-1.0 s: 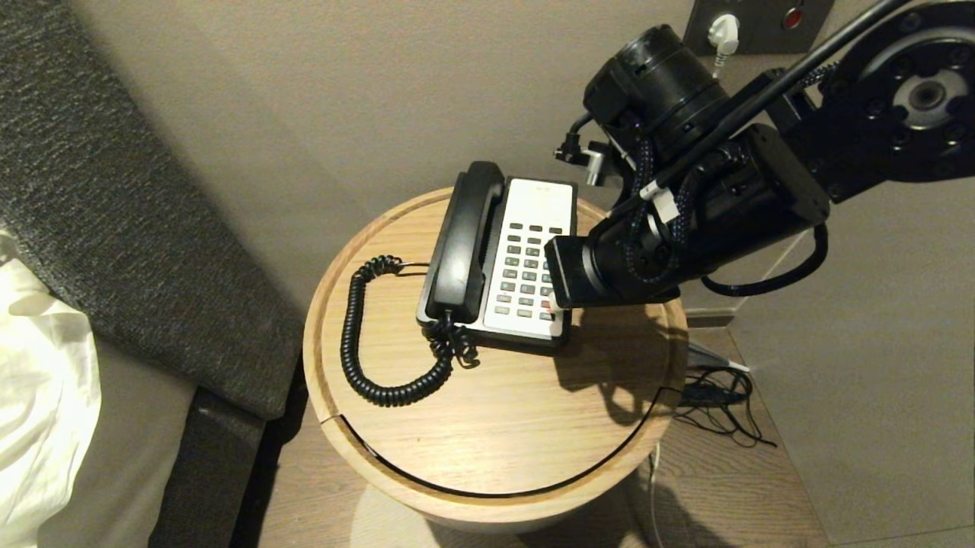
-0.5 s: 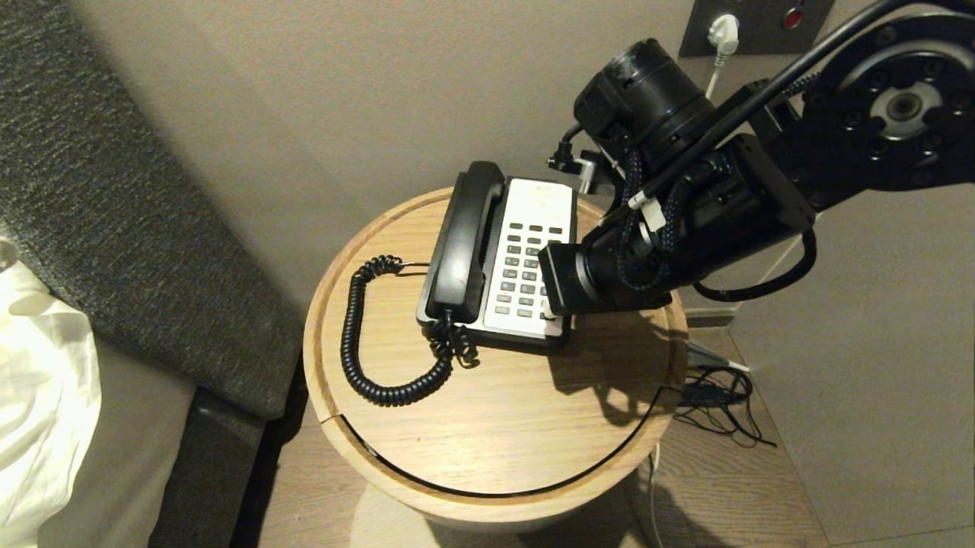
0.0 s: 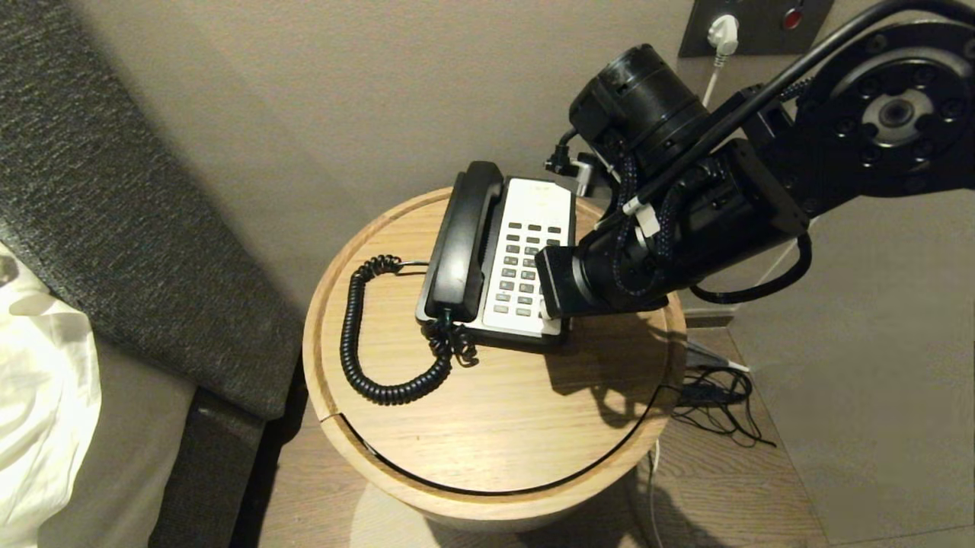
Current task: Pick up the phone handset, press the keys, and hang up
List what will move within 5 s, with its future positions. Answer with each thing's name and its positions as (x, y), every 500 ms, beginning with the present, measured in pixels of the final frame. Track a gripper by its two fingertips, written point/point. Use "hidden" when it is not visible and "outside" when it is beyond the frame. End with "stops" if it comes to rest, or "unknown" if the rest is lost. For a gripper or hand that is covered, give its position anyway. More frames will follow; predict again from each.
robot's left gripper: (8, 270)/(11, 269) (2, 291)/(5, 290) outside outside outside outside outside outside outside stops
robot's right gripper: (534, 327)/(536, 327) (564, 294)/(566, 294) (735, 235)/(737, 236) outside outside outside outside outside outside stops

